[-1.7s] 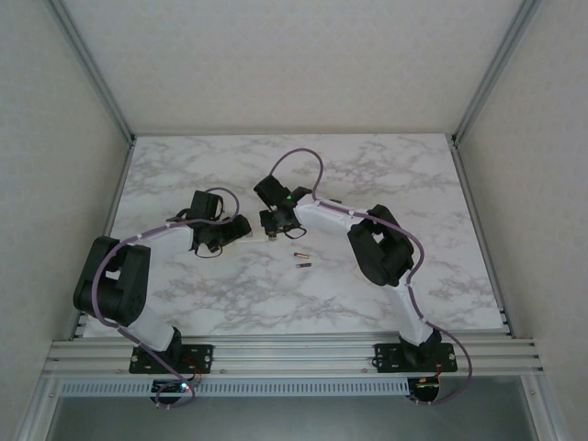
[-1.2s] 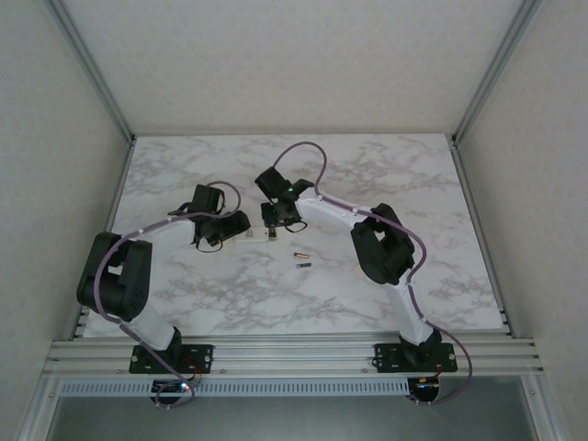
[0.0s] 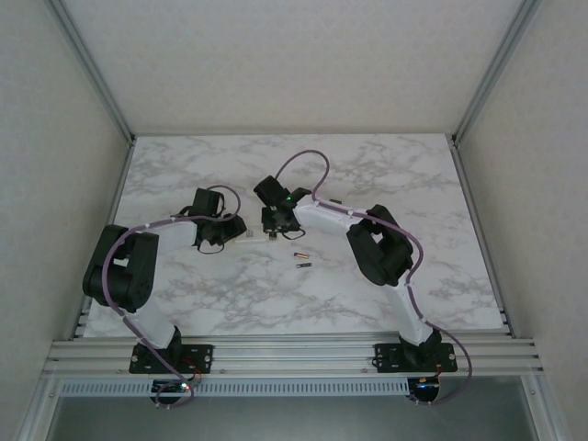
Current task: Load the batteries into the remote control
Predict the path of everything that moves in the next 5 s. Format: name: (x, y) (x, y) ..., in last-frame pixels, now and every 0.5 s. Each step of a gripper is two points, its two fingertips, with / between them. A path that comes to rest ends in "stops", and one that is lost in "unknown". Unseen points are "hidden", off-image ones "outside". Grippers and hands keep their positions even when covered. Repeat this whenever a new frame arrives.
robot's left gripper: (234, 234)/(243, 229) (235, 234)/(242, 229) (235, 234)/(243, 229) (232, 239)/(247, 231) (208, 217)/(231, 206) (147, 250)/(165, 226) (137, 268)/(154, 241) (206, 236)/(231, 220) (245, 222)/(274, 220) (237, 225)/(267, 223) (230, 230)/(260, 228)
robot's right gripper: (274, 226)/(276, 226) (277, 229)/(277, 229) (278, 233)/(278, 233) (280, 230)/(280, 230) (275, 231)/(275, 231) (303, 197)/(319, 201) (340, 214)/(368, 223) (350, 232)/(381, 244) (351, 256)/(381, 263) (349, 257)/(376, 240) (351, 275)/(370, 260)

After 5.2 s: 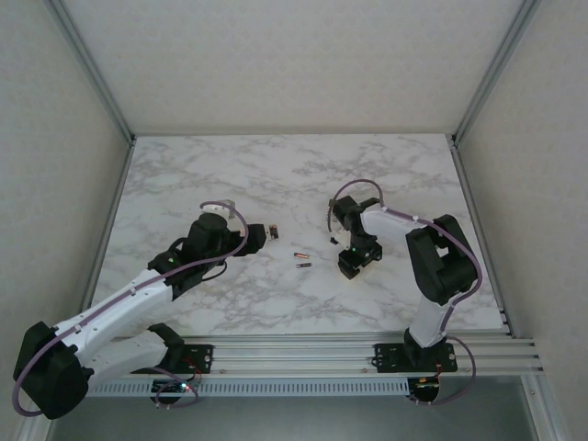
white battery cover: (361, 270) hidden hidden hidden hidden (283, 232) (283, 232) (283, 232) (282, 233) (278, 234) (275, 234)
robot's left gripper: (229, 230)/(259, 227) (224, 227)/(255, 224) (210, 227)/(241, 221) (202, 229)/(235, 224) (202, 234)/(234, 227) (206, 235)/(235, 225) (226, 241)/(245, 236) (233, 242)/(250, 237) stops
robot's right gripper: (352, 275)/(365, 264) (341, 266)/(349, 253) (293, 237)/(295, 223) (275, 238)/(275, 223) (269, 241)/(271, 222) (286, 215)/(303, 214) (279, 227)/(292, 229) (281, 232)/(291, 234) (278, 231)/(288, 232) (275, 230)/(285, 231) (272, 230)/(280, 230)

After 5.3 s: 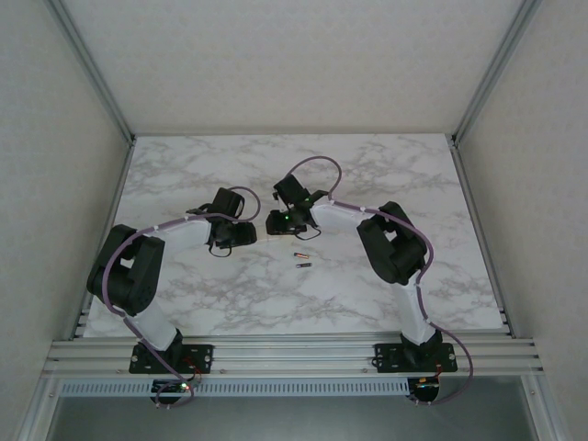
white remote with orange-lit display: (256, 234) (256, 234) (255, 235) (254, 236) (252, 237) (241, 230) (231, 228) (220, 227) (221, 217) (229, 206) (232, 204)
robot's left gripper: (235, 240)/(250, 237) (235, 240)/(251, 236) (205, 217)/(234, 206) (196, 236)/(221, 221) (198, 242)/(220, 225) (215, 227)/(230, 212) (218, 226)/(227, 217) (221, 220)/(224, 217) (210, 204)/(215, 203) (227, 202)/(231, 203) (236, 196)/(245, 199)
robot's right gripper: (271, 230)/(279, 230) (270, 231)/(277, 231) (261, 227)/(287, 212) (260, 243)/(272, 220) (262, 243)/(266, 232) (242, 235)/(250, 229) (231, 238)/(239, 234) (225, 239)/(239, 235) (249, 218)/(271, 209) (276, 238)/(300, 228) (290, 230)/(317, 222)

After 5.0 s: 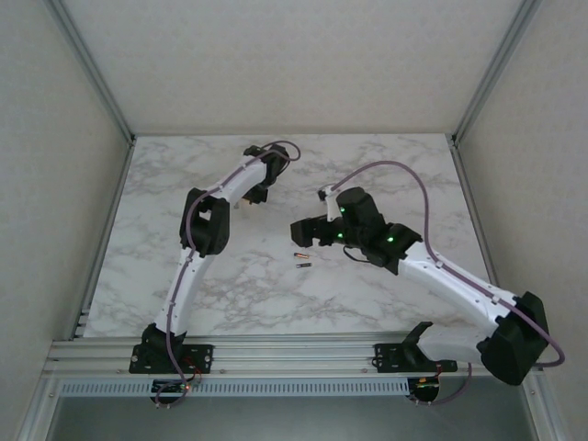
white remote with grey display: hidden (334, 215) (329, 216) (313, 218) (279, 226) (274, 227) (269, 228) (277, 212) (271, 187) (258, 182) (254, 184)
robot's left gripper: (236, 196)/(246, 199) (239, 168)/(272, 165) (215, 197)/(247, 190) (233, 199)/(258, 188) (264, 207)/(280, 200) (265, 210)/(268, 208) (249, 212)/(251, 209) (238, 214)/(255, 195) (241, 184)/(249, 169) (256, 173)/(255, 170) (252, 170)/(253, 168)
robot's right gripper: (294, 228)/(321, 220) (339, 212)/(368, 220) (319, 216)/(343, 221) (308, 221)/(320, 223) (275, 231)/(285, 230) (266, 236)/(286, 228) (269, 238)/(282, 220) (270, 238)/(273, 234) (272, 195)/(274, 195) (248, 198)/(250, 199) (257, 194)/(262, 197)

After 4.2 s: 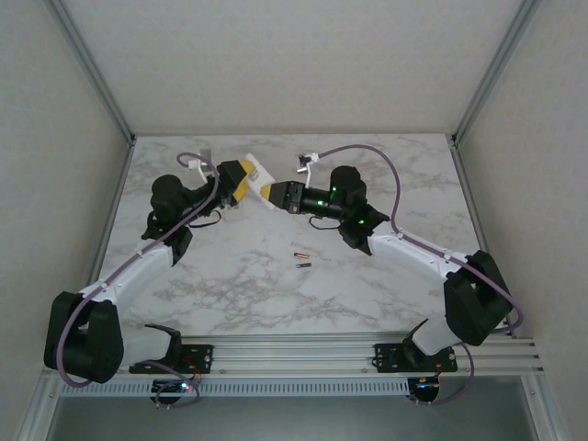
white remote with grey display: (260, 181) (256, 183) (253, 185) (249, 187) (249, 186) (248, 186) (245, 186) (241, 186) (244, 195) (253, 203) (276, 208)
white battery cover: (271, 197) (268, 197) (265, 197) (262, 198) (262, 196) (261, 195) (269, 198) (278, 202) (321, 224) (357, 242) (359, 243)
robot's left gripper: (250, 180)/(252, 167) (256, 174)/(256, 171) (251, 168)/(252, 167) (245, 166)/(246, 164) (245, 164)/(245, 162) (245, 164)/(245, 162) (244, 167)/(245, 164) (237, 166)/(238, 164) (237, 181)/(238, 179) (251, 189)/(253, 186) (275, 198)/(278, 195)
robot's right gripper: (262, 192)/(263, 192) (248, 195)/(252, 199) (259, 194)/(263, 197) (265, 206)/(267, 207) (261, 204)/(266, 208) (259, 197)/(262, 201) (262, 202)/(263, 203) (284, 207)/(284, 207) (337, 214)/(337, 215) (352, 233)/(359, 241) (353, 210)/(368, 218)

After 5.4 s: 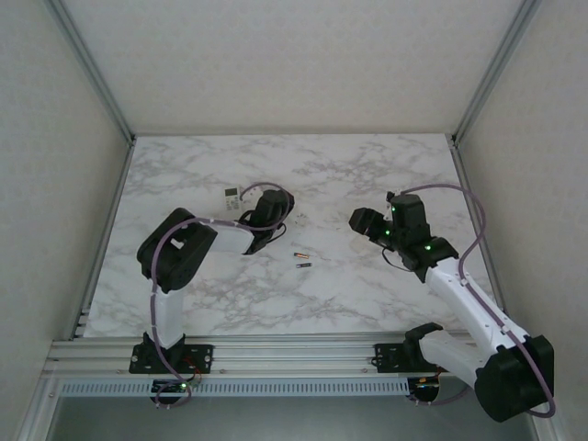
red and gold battery: (301, 255) (301, 255) (301, 255) hidden hidden hidden (301, 223) stops
robot's left gripper: (281, 202)/(287, 195) (254, 218)/(265, 207) (261, 195)/(278, 192) (265, 212)/(280, 209) (265, 214)/(281, 211) (259, 204)/(279, 199) (258, 205)/(278, 199) (256, 205)/(280, 198) (256, 205)/(281, 199) (257, 206)/(282, 199) (257, 211)/(281, 204)
robot's right gripper: (354, 218)/(370, 227) (355, 220)/(371, 229) (312, 241)/(330, 239) (293, 257)/(307, 250) (301, 257)/(304, 255) (303, 218)/(304, 218) (298, 222)/(300, 223) (298, 223)/(301, 224) stops

